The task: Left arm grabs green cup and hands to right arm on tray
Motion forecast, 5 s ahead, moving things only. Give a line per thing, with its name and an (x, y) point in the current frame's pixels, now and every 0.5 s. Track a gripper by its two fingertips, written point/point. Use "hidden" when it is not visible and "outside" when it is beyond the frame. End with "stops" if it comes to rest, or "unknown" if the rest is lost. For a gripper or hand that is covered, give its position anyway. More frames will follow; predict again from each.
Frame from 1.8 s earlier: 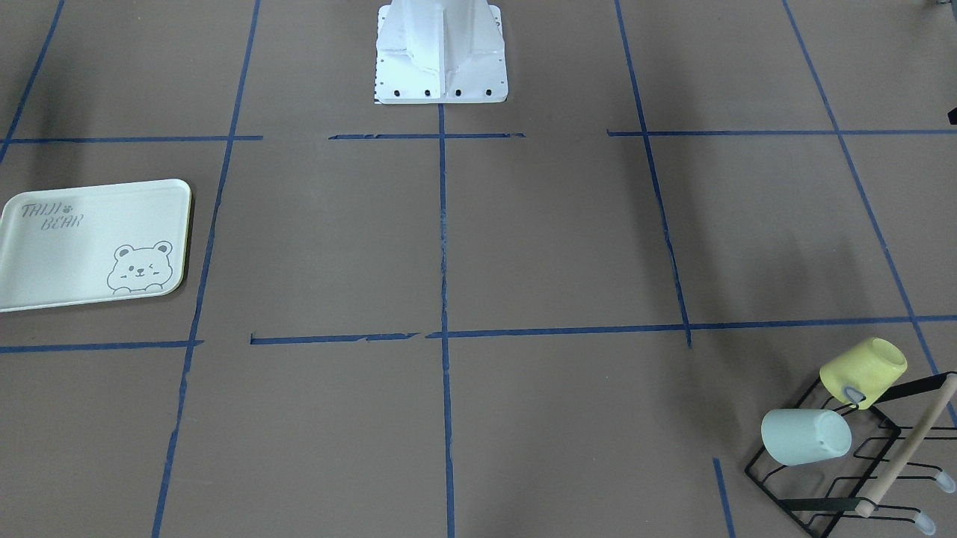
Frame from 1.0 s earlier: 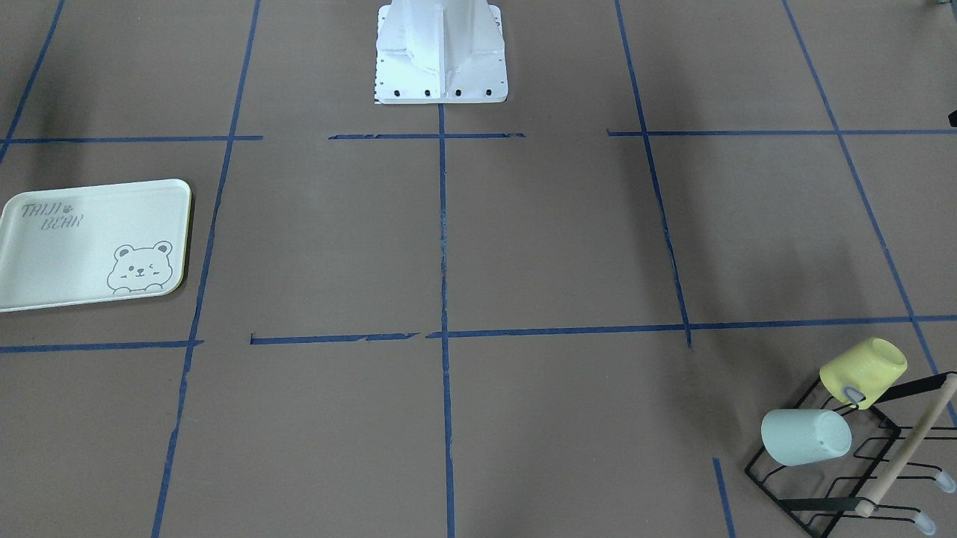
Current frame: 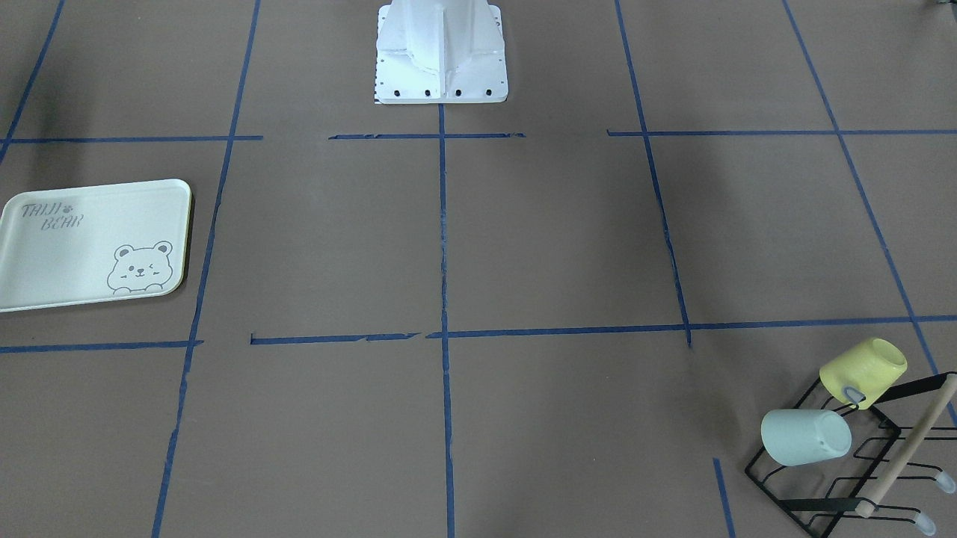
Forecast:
pale green cup: (806, 436) (806, 436) (806, 436) (806, 436) (806, 436) (809, 439) (824, 429) (853, 404) (846, 370) (724, 310) (627, 246)
robot's left gripper: outside (944, 284)/(874, 264) (908, 378)/(841, 364) (878, 418)/(810, 409) (857, 433)/(791, 427) (849, 434)/(785, 428) (835, 436)/(789, 433) (877, 422)/(830, 418) (884, 364)/(841, 361) (745, 318)/(709, 317) (630, 230)/(600, 224)
robot's right gripper: outside outside outside outside outside outside outside outside outside outside (115, 196)/(68, 215)

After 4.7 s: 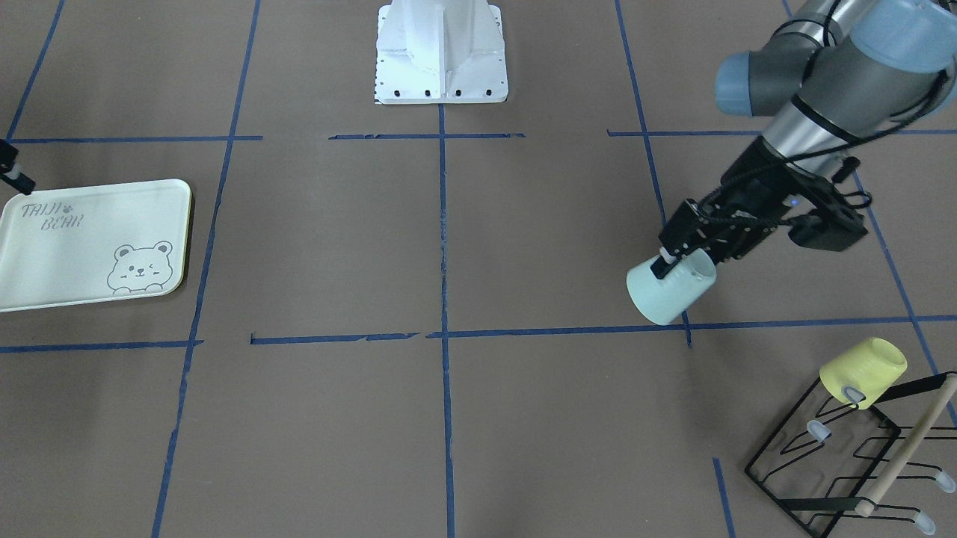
pale green cup: (671, 284) (593, 218) (515, 152) (486, 116) (471, 88) (456, 60) (450, 51) (448, 49) stops
robot's left gripper: (691, 277)/(658, 275) (590, 206)/(564, 197) (520, 148)/(501, 132) (488, 101)/(473, 76) (475, 71)/(463, 43) (463, 59)/(451, 31) (460, 59)/(448, 32) (460, 58)/(448, 31) (459, 56)/(448, 28) (456, 51)/(444, 24) (465, 63)/(450, 26)
robot's right gripper: (21, 194)/outside (186, 181)/(147, 205) (278, 99)/(261, 142) (351, 10)/(357, 69) outside/(394, 51) outside/(404, 52) outside/(426, 58) (429, 7)/(432, 57) (436, 25)/(437, 45) (437, 31)/(437, 38) (436, 33)/(436, 36)

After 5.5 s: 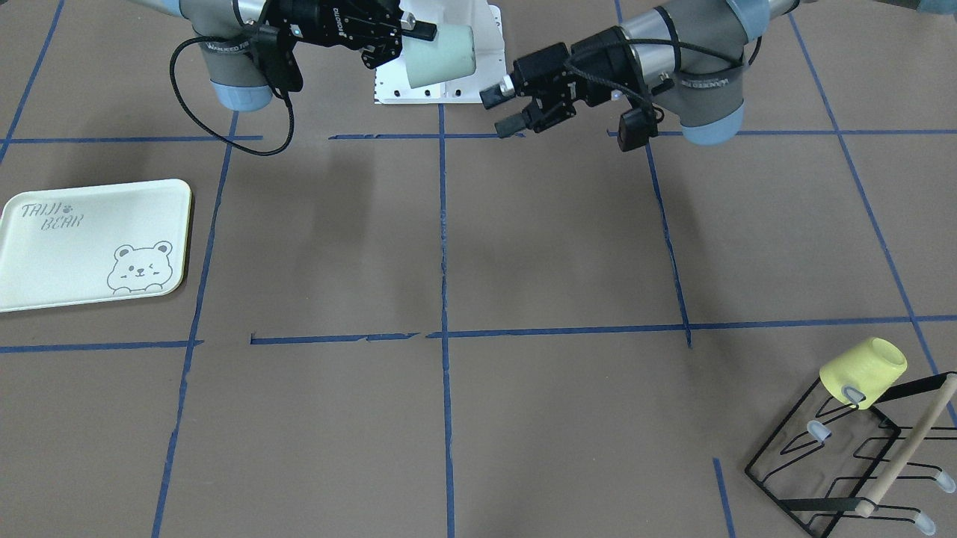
pale green cup: (440, 54) (365, 135) (290, 215) (174, 260) (68, 263) (41, 255) (13, 247) (42, 249) (59, 251) stops
robot's left gripper: (506, 150)/(493, 125) (593, 257)/(564, 251) (731, 276)/(685, 276) (875, 222)/(810, 215) outside/(921, 163) outside/(951, 127) stops
robot's right gripper: (433, 40)/(433, 43) (421, 128)/(420, 129) (331, 228)/(329, 229) (204, 265)/(201, 265) (56, 261)/(53, 262) (10, 248)/(7, 248) (24, 251)/(21, 251) (42, 241)/(38, 241) (63, 236)/(18, 241) (59, 225)/outside outside

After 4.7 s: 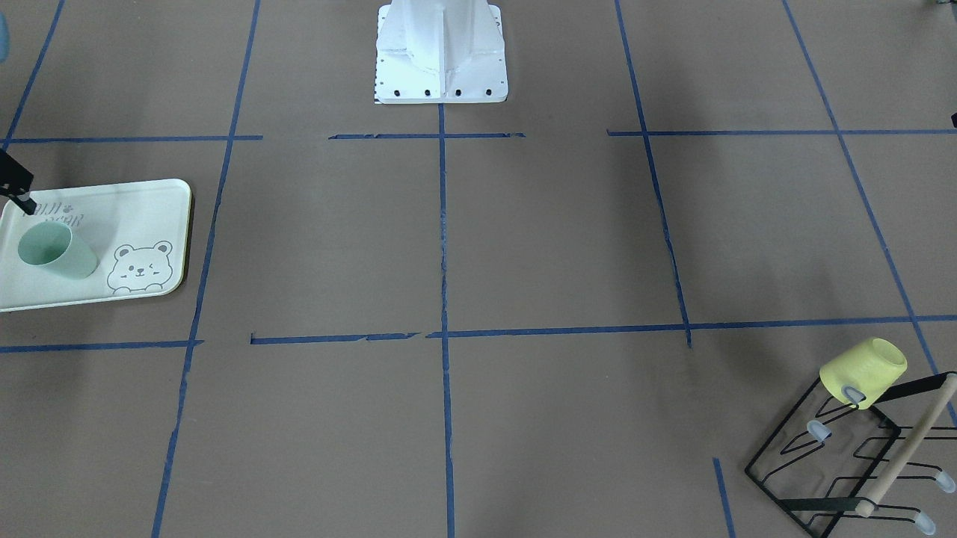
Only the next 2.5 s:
robot's right gripper: (22, 216)/outside outside outside stops

